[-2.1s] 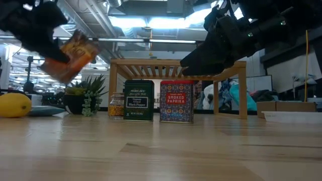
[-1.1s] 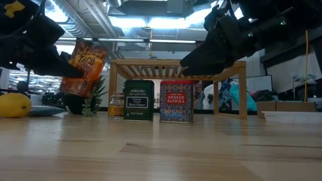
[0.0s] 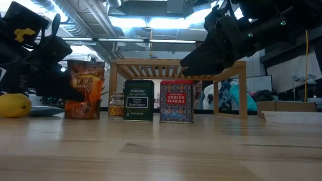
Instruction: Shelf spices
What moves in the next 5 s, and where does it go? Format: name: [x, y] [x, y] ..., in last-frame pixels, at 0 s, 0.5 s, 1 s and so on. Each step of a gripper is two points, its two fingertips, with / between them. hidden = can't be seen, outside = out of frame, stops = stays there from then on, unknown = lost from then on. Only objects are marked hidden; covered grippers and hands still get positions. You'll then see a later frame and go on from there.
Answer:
robot's left gripper: [86, 99]/[83, 100] [86, 100]/[83, 101] [89, 98]/[84, 99] [91, 96]/[86, 97] [96, 79]/[92, 78] [98, 54]/[94, 50] [94, 27]/[90, 24] [92, 38]/[88, 35] stops
robot's right gripper: [179, 63]/[183, 72] [179, 63]/[183, 72] [179, 63]/[183, 72] [179, 63]/[183, 72] [179, 63]/[183, 72] [179, 63]/[183, 72] [190, 26]/[193, 36] outside/[233, 4] [228, 12]/[242, 12] [230, 28]/[246, 31] [214, 48]/[226, 52]

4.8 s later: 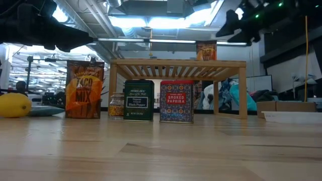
orange taco seasoning pouch: [206, 55] [206, 55] [205, 54] [201, 46] [197, 39] [220, 41] [255, 58] [258, 67] [244, 73] [231, 83] [229, 90]
robot's left gripper: [92, 39]/[88, 36] [92, 40]/[88, 36] [92, 42]/[88, 39] [92, 45]/[88, 41] stops
robot's right gripper: [217, 33]/[229, 39] [206, 54]/[217, 59] [203, 59]/[207, 61] [200, 56]/[201, 57] [192, 42]/[192, 44] [215, 51]/[215, 53] [261, 74]/[261, 75] [259, 74]/[258, 76] [233, 89]/[233, 90] [225, 96]/[225, 97] [221, 105]/[221, 106]

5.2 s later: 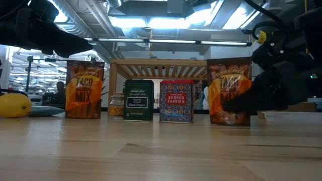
orange taco seasoning pouch: [85, 89] [85, 89] [85, 89] [85, 89] [85, 89] [85, 95] [86, 104] [88, 113] [88, 116] stops
orange taco seasoning pouch: [229, 92] [226, 88] [227, 91] [227, 92] [225, 89] [221, 85] [217, 82] [212, 80] [187, 76] [138, 81] [116, 78]
robot's left gripper: [91, 47]/[87, 43] [91, 47]/[87, 43] [91, 47]/[87, 43] [91, 47]/[87, 44] [91, 47]/[87, 44] [91, 49]/[87, 46] [85, 72]/[79, 72] [83, 76]/[77, 78] stops
robot's right gripper: [221, 106]/[221, 106] [217, 103]/[218, 103] [218, 106]/[219, 107] [218, 106]/[219, 107] [218, 105]/[219, 106] [214, 102]/[215, 103] [208, 97]/[208, 100] [205, 103]/[205, 105] [178, 87]/[179, 90] [127, 98]/[131, 99] [105, 93]/[110, 95]

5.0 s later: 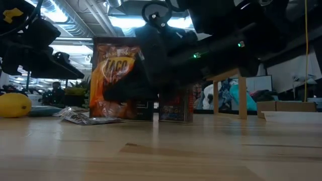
robot's left gripper: [83, 77]/[77, 78] [83, 77]/[77, 78] [83, 77]/[77, 78] [83, 77]/[77, 78] [83, 77]/[77, 78] [83, 77]/[77, 78] [83, 77]/[77, 78] [83, 77]/[77, 78] [83, 75]/[79, 72] [77, 83]/[72, 76] [73, 93]/[70, 85]
robot's right gripper: [105, 93]/[110, 95] [108, 101]/[113, 103] [103, 103]/[118, 108] [103, 94]/[124, 103] [137, 40]/[146, 53] [216, 4]/[209, 23] [249, 14]/[228, 38] [250, 22]/[229, 44] [250, 23]/[230, 45] [249, 22]/[230, 46] [250, 27]/[230, 50]

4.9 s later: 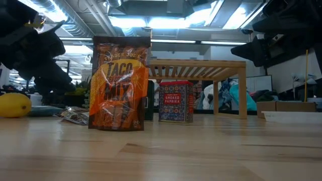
orange taco seasoning pouch: [88, 116] [88, 116] [88, 116] [90, 116] [92, 114] [94, 112] [93, 109] [86, 98] [89, 81] [97, 45] [106, 31]
robot's left gripper: [74, 90]/[70, 82] [63, 107]/[62, 99] [66, 110]/[65, 102] [68, 114]/[68, 108] [72, 107]/[72, 107] [71, 105]/[71, 105] [73, 97]/[73, 97] [70, 82]/[70, 82] [69, 65]/[69, 65] [75, 32]/[75, 32] [82, 16]/[82, 16]
robot's right gripper: [250, 27]/[230, 50] [250, 27]/[230, 50] [250, 30]/[231, 52] [250, 30]/[231, 52] [250, 30]/[231, 52] [249, 28]/[231, 53] [250, 28]/[231, 53] [249, 28]/[231, 53] [249, 28]/[232, 54] [235, 24]/[225, 48] [225, 24]/[224, 46]

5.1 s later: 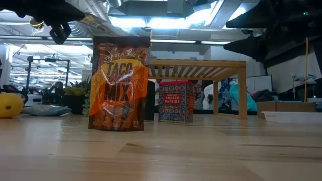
orange taco seasoning pouch: [108, 29] [115, 14] [119, 9] [122, 11] [123, 13] [123, 12] [123, 11] [123, 11] [123, 11] [122, 17] [123, 16]
robot's left gripper: [84, 17]/[84, 17] [91, 3]/[91, 3] outside [96, 3]/[96, 3] [96, 3]/[96, 3] [95, 3]/[95, 3] [97, 4]/[97, 4] [97, 2]/[97, 2] [97, 2]/[97, 2] [103, 13]/[103, 13] [104, 5]/[104, 5]
robot's right gripper: [225, 23]/[224, 45] [222, 36]/[224, 54] [193, 27]/[195, 46] [157, 24]/[161, 43] [154, 5]/[156, 30] [161, 25]/[162, 37] [165, 18]/[167, 14] [160, 46]/[162, 28] [157, 39]/[159, 20] [148, 24]/[152, 5] [145, 41]/[147, 19]

